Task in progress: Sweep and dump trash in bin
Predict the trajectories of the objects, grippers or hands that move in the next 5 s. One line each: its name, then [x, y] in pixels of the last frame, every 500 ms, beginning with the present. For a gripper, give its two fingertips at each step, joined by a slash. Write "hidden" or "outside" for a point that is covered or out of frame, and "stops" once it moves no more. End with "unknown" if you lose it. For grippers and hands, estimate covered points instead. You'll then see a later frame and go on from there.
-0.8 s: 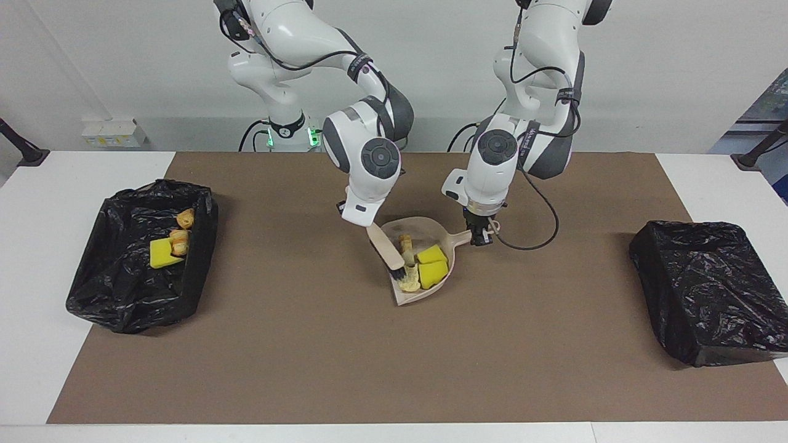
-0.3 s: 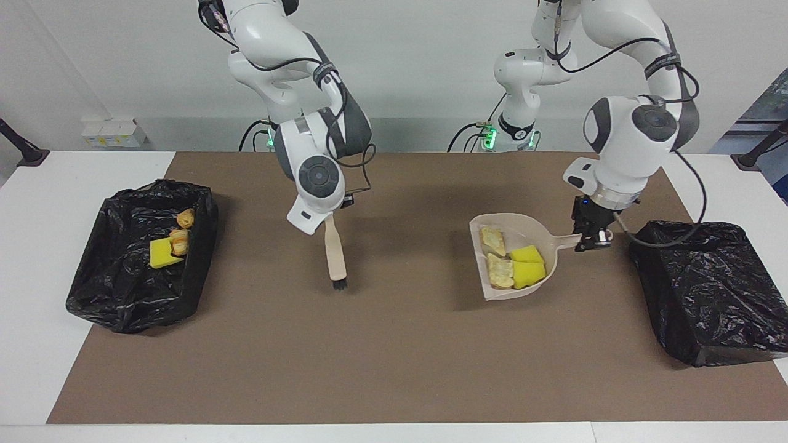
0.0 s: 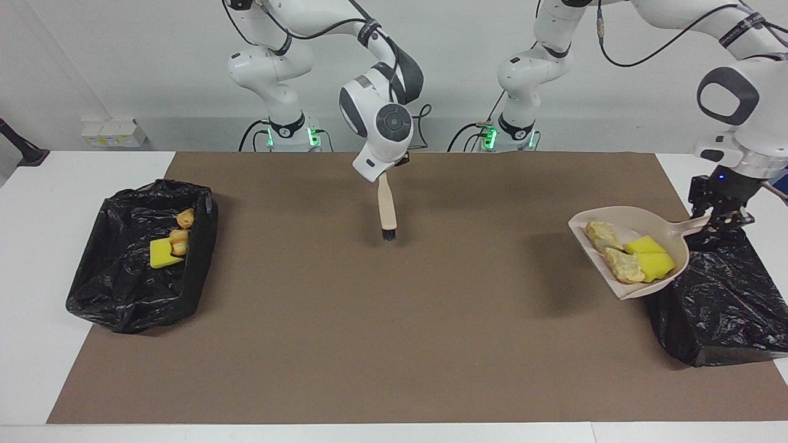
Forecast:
beige dustpan: [630, 250] [690, 246] [749, 264] [755, 261] [770, 249] [755, 249] [718, 255] [609, 272] [466, 293] [439, 288] [423, 284]
beige brush with black bristles: [385, 201] [398, 187] [407, 180] [408, 178] stops
golden pastry: [602, 235] [655, 233] [720, 249] [716, 249] [689, 252] [676, 253] [676, 253] hidden [676, 253] stops
golden pastry: [623, 265] [683, 260] [744, 278] [739, 279] [709, 287] [694, 290] stops
yellow sponge piece: [644, 246] [700, 240] [763, 253] [757, 253] [725, 258] hidden hidden hidden [709, 260] stops
yellow sponge piece: [655, 265] [715, 258] [774, 275] [767, 275] [731, 278] hidden hidden hidden [713, 279] stops
robot's left gripper: [692, 225]/[702, 235] [784, 221]/outside outside outside outside outside [727, 244]/[733, 257] [586, 256]/[593, 266] [491, 242]/[502, 248] [441, 234]/[453, 236] [414, 232]/[425, 233]
robot's right gripper: [375, 169]/[384, 168] [392, 158]/[400, 158] [398, 153]/[406, 152] [402, 150]/[410, 149] [388, 156]/[413, 156] [340, 175]/[374, 173] [274, 195]/[311, 189] [245, 197]/[284, 194] [198, 187]/[241, 186] [170, 165]/[215, 164] [180, 156]/[225, 155]

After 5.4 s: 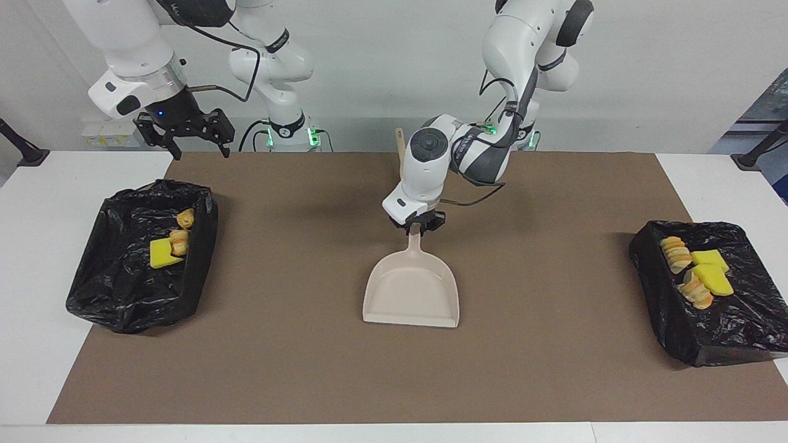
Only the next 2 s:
robot's left gripper: [406, 235]/[424, 236] [456, 241]/[492, 242] [541, 220]/[581, 224] [584, 157]/[630, 161] [594, 148]/[640, 152]

